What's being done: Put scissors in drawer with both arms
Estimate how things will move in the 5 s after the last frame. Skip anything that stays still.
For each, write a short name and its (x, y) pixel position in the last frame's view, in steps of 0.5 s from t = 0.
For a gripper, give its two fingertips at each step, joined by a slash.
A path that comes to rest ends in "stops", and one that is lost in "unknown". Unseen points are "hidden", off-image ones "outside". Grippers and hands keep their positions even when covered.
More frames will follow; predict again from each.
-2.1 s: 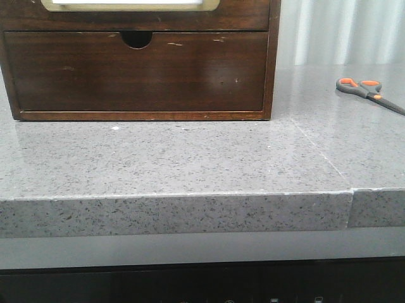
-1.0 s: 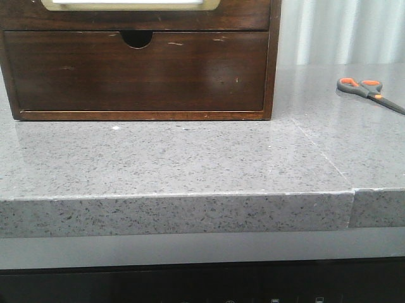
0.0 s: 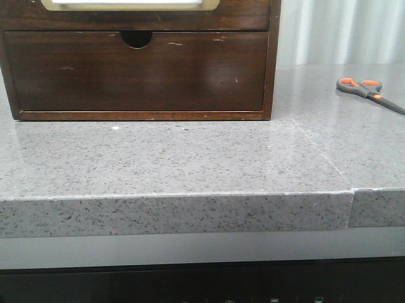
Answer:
wooden drawer with white handle: (135, 14) (135, 14) (135, 14) (135, 14) (135, 14) (135, 14) (135, 14) (135, 14) (136, 14) (143, 16) (149, 21)
left gripper: outside outside outside outside outside outside outside (85, 24)/(81, 21) (82, 13)/(77, 10) (61, 11)/(55, 8) (29, 18)/(23, 15)

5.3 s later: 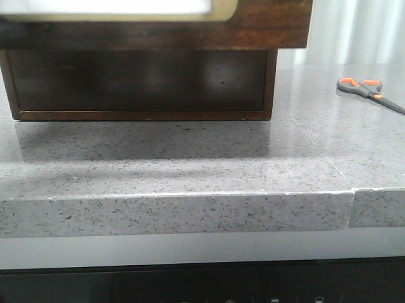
grey and orange scissors: (370, 93) (370, 93) (370, 93) (370, 93) (370, 93) (370, 93) (370, 93) (370, 93) (370, 93) (370, 93) (368, 80)
right gripper: outside outside outside outside outside outside outside outside outside (364, 103)/(392, 101) (368, 89)/(389, 89)

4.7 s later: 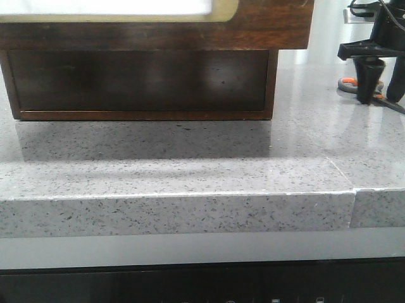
grey and orange scissors: (370, 93) (367, 71) hidden hidden hidden hidden hidden hidden hidden hidden hidden
right gripper: (364, 103)/(392, 101) (370, 80)/(386, 81) outside outside outside outside outside outside outside outside outside

